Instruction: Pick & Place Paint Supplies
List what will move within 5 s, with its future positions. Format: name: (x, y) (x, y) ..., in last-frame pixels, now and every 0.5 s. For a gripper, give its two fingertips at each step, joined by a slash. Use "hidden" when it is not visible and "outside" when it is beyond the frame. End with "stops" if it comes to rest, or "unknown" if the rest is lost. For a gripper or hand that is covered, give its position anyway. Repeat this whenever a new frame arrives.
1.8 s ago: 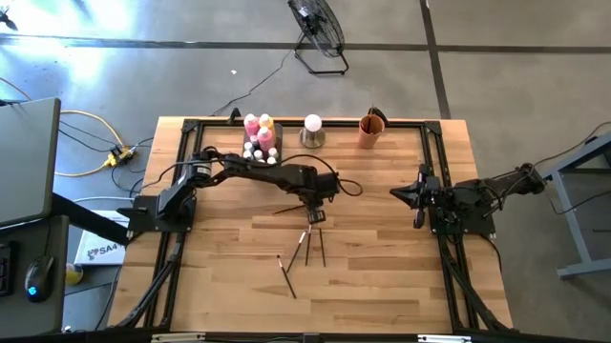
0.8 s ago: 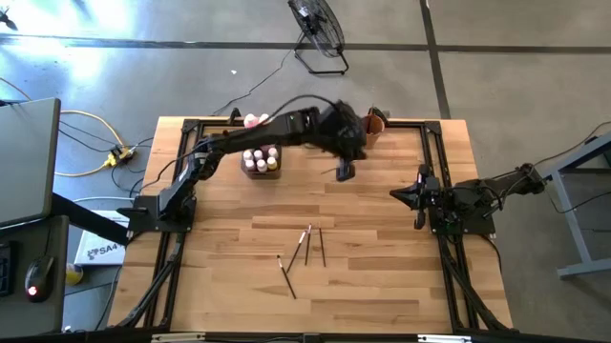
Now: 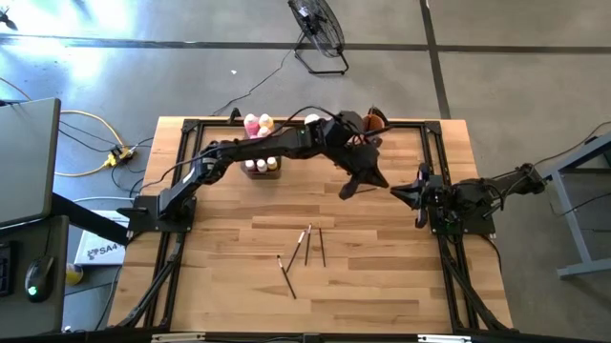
thin brown paintbrush: (371, 190) (380, 189) (379, 190) (377, 191) (375, 191) (374, 189) (374, 187) (375, 184) (377, 182) (379, 178) (382, 174)
robot's left gripper: (387, 186)/(387, 186) (392, 187)/(392, 187) (392, 187)/(392, 187) (392, 185)/(392, 185) (391, 185)/(391, 185) (389, 169)/(389, 170) (380, 165)/(380, 165) (361, 175)/(361, 175) (357, 174)/(357, 174) (372, 177)/(371, 177) (359, 190)/(359, 190)
robot's right gripper: (391, 191)/(391, 189) (383, 197)/(384, 187) (372, 196)/(373, 186) (370, 192)/(371, 188) (370, 191)/(370, 191) (371, 191)/(371, 191) (370, 190)/(370, 190) (375, 178)/(375, 178) (378, 177)/(378, 177) (378, 176)/(378, 176) (381, 171)/(381, 171)

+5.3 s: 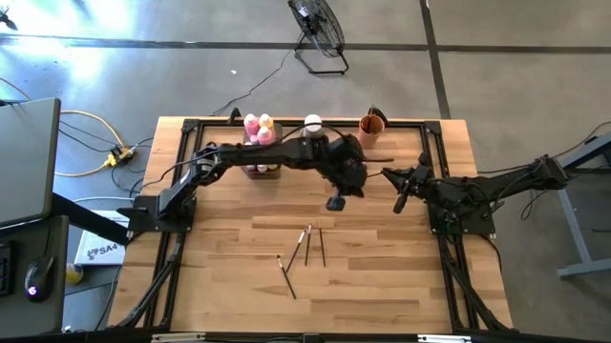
thin brown paintbrush: (384, 171) (386, 171) (387, 167) (388, 164) (376, 138) (372, 121) (369, 118) (366, 121) stops
robot's left gripper: (362, 197)/(362, 197) (371, 183)/(371, 183) (380, 165)/(380, 165) (320, 147)/(320, 148) (266, 158)/(266, 158) (250, 165)/(250, 165) stops
robot's right gripper: (383, 170)/(383, 170) (384, 170)/(384, 169) (384, 169)/(384, 169) (387, 163)/(387, 162) (379, 140)/(379, 140) (376, 115)/(376, 114) (373, 116)/(373, 116) (371, 121)/(371, 121) (370, 119)/(374, 118) (371, 119)/(379, 115) (377, 111)/(385, 106)

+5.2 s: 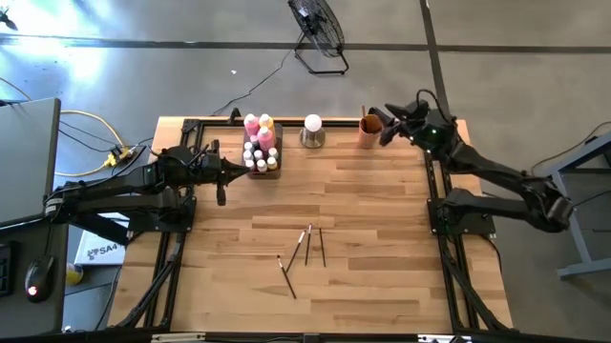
robot's left gripper: (250, 169)/(250, 169) (250, 169)/(250, 169) (251, 171)/(251, 171) (250, 172)/(250, 172) (251, 180)/(251, 180) (250, 183)/(250, 183) (250, 183)/(250, 183) (254, 183)/(254, 183) (267, 178)/(267, 178) (272, 195)/(272, 195) (293, 208)/(293, 208)
robot's right gripper: (377, 111)/(384, 106) (376, 130)/(379, 123) (373, 143)/(375, 134) (369, 152)/(371, 143) (367, 173)/(367, 163) (367, 195)/(366, 185) (370, 194)/(370, 191) (390, 194)/(390, 192) (394, 194)/(394, 194) (384, 188)/(384, 188) (384, 184)/(384, 184)

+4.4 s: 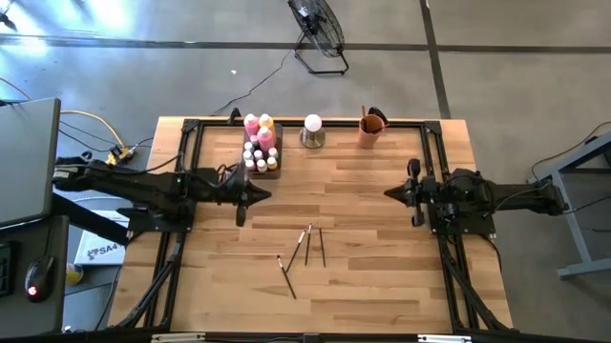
thin dark paintbrush: (322, 247) (322, 247) (322, 247) (322, 247) (322, 247) (322, 247) (327, 247) (334, 248) (341, 249) (347, 250) (349, 251)
robot's left gripper: (272, 194)/(272, 194) (287, 205)/(287, 206) (293, 216)/(293, 216) (299, 228)/(299, 228) (304, 224)/(306, 229) (303, 222)/(307, 229) (303, 225)/(307, 232) (301, 226)/(305, 233) (297, 229)/(303, 234) (305, 217)/(310, 223) (303, 223)/(309, 228)

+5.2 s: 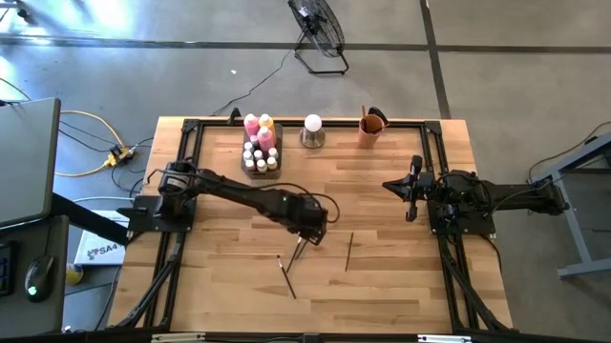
black paintbrush with silver ferrule: (296, 252) (296, 252) (296, 252) (296, 252) (296, 252) (296, 252) (296, 252) (295, 252) (294, 252) (294, 246) (311, 200)
robot's left gripper: (300, 224)/(307, 228) (300, 224)/(307, 228) (300, 226)/(307, 231) (300, 227)/(307, 232) (300, 227)/(307, 231) (301, 227)/(308, 231) (301, 227)/(307, 231) (302, 227)/(305, 228) (304, 228)/(304, 228) (304, 229)/(304, 229) (316, 193)/(316, 193)

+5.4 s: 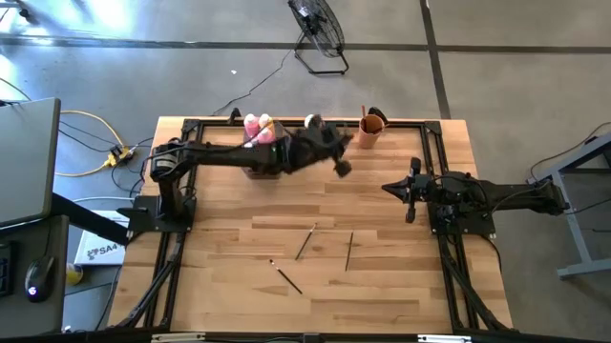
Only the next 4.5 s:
black paintbrush with silver ferrule: (332, 150) (356, 115) (368, 108) (370, 114) (371, 120) (370, 121) stops
robot's left gripper: (352, 139)/(352, 139) (359, 104)/(359, 104) (379, 91)/(379, 91) (378, 100)/(378, 100) (377, 105)/(377, 105) (375, 112)/(375, 113) (375, 111)/(378, 117) (378, 103)/(383, 113) (349, 123)/(353, 134) (310, 173)/(315, 182)

